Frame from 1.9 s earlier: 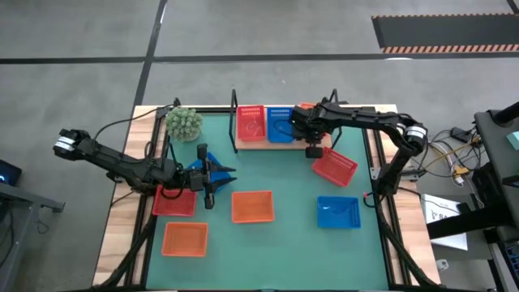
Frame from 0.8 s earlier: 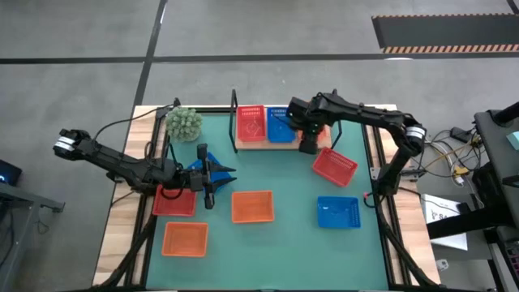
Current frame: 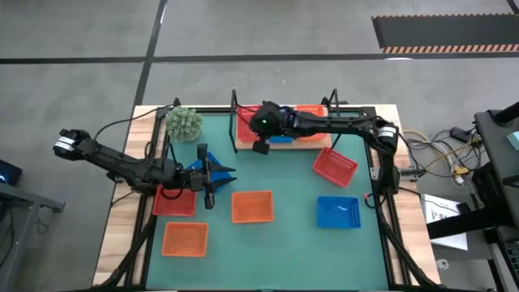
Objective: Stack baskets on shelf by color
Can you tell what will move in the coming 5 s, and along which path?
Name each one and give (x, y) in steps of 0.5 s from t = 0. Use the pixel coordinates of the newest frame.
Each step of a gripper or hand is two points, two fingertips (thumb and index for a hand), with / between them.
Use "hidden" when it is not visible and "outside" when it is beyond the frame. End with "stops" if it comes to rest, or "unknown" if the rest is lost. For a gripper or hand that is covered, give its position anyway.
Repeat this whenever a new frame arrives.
robot's right gripper: (253, 127)/(253, 127) (243, 131)/(243, 131) (239, 132)/(239, 132) (238, 135)/(238, 135) (239, 133)/(239, 133) (256, 151)/(256, 151) (268, 193)/(268, 193) (267, 205)/(267, 205) (296, 180)/(296, 180) (309, 166)/(314, 163) (308, 163)/(316, 161)

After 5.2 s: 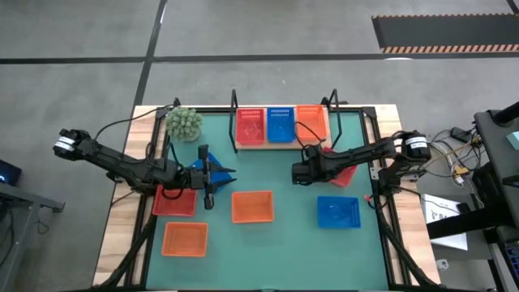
red plastic basket: (335, 166) (336, 166) (337, 169) (323, 174) (300, 179) (281, 174) (269, 153) (257, 133) (250, 121) stops
human hand: outside outside outside outside outside outside outside outside (286, 286)/(295, 277) (281, 281)/(289, 270) (281, 280)/(287, 268)
robot's left gripper: (236, 172)/(236, 178) (236, 172)/(236, 178) (236, 172)/(236, 178) (236, 172)/(236, 178) (236, 172)/(236, 178) (235, 170)/(236, 176) (226, 162)/(227, 168) stops
robot's right gripper: (308, 165)/(316, 163) (308, 168)/(316, 166) (310, 170)/(314, 170) (310, 174)/(312, 174) (292, 195)/(292, 194) (285, 203)/(283, 202) (272, 162)/(271, 161) (262, 144)/(261, 143) (260, 137)/(259, 136) stops

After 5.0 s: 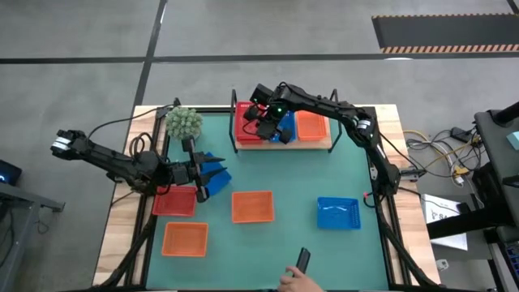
orange plastic basket: (252, 206) (252, 206) (252, 206) (252, 206) (252, 206) (252, 206) (252, 206) (252, 206) (254, 204) (258, 197) (261, 178)
robot's right gripper: (259, 137)/(258, 136) (261, 136)/(257, 134) (264, 138)/(258, 134) (267, 159)/(267, 158) (267, 193)/(267, 193) (260, 205)/(260, 205) (274, 206)/(268, 199) (273, 209)/(267, 204) (270, 211)/(267, 209) (269, 213)/(269, 213) (268, 198)/(268, 198)

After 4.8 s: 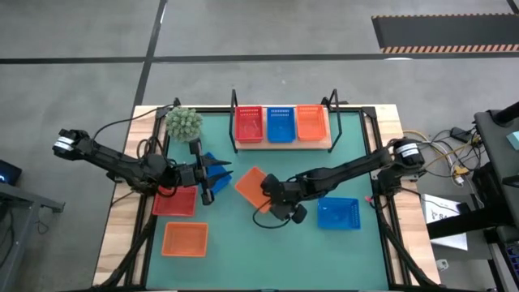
orange plastic basket: (259, 190) (264, 161) (283, 142) (303, 124) (312, 120) stops
robot's left gripper: (231, 164)/(232, 170) (231, 164)/(232, 170) (231, 164)/(232, 170) (231, 164)/(232, 170) (231, 164)/(232, 170) (231, 164)/(232, 170) (231, 164)/(232, 170) (233, 165)/(234, 171) (251, 184)/(251, 189) (254, 190)/(255, 194) (256, 190)/(256, 195)
robot's right gripper: (269, 206)/(269, 206) (273, 179)/(273, 179) (299, 139)/(299, 139) (307, 127)/(307, 127) (309, 132)/(309, 132) (310, 135)/(310, 133) (309, 139)/(309, 135) (293, 171)/(293, 171) (297, 191)/(297, 190) (304, 169)/(304, 169) (317, 165)/(317, 165)

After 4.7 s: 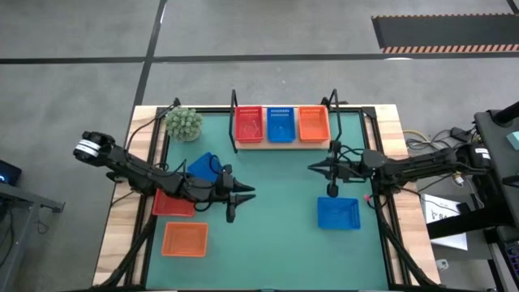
blue plastic basket: (209, 173) (209, 173) (209, 173) (209, 173) (209, 172) (215, 179) (225, 190) (245, 167) (265, 145) (281, 125) (282, 119)
robot's left gripper: (255, 190)/(255, 195) (255, 191)/(256, 196) (228, 186)/(231, 190) (220, 186)/(221, 191) (220, 186)/(222, 190) (219, 189)/(219, 189) (234, 206)/(234, 206) (266, 206)/(266, 206) (276, 163)/(276, 163) (281, 141)/(281, 141) (283, 135)/(283, 135)
robot's right gripper: (309, 166)/(309, 166) (320, 164)/(320, 164) stops

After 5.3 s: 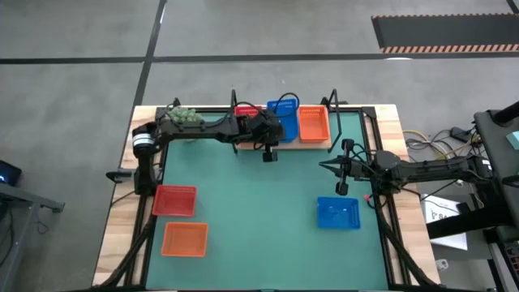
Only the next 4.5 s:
robot's left gripper: (283, 136)/(283, 136) (282, 135)/(282, 135) (283, 136)/(283, 136) (282, 135)/(282, 135) (282, 134)/(282, 134) (281, 133)/(281, 134) (281, 130)/(281, 135) (282, 137)/(282, 142) (271, 142)/(272, 147) (270, 138)/(270, 143)

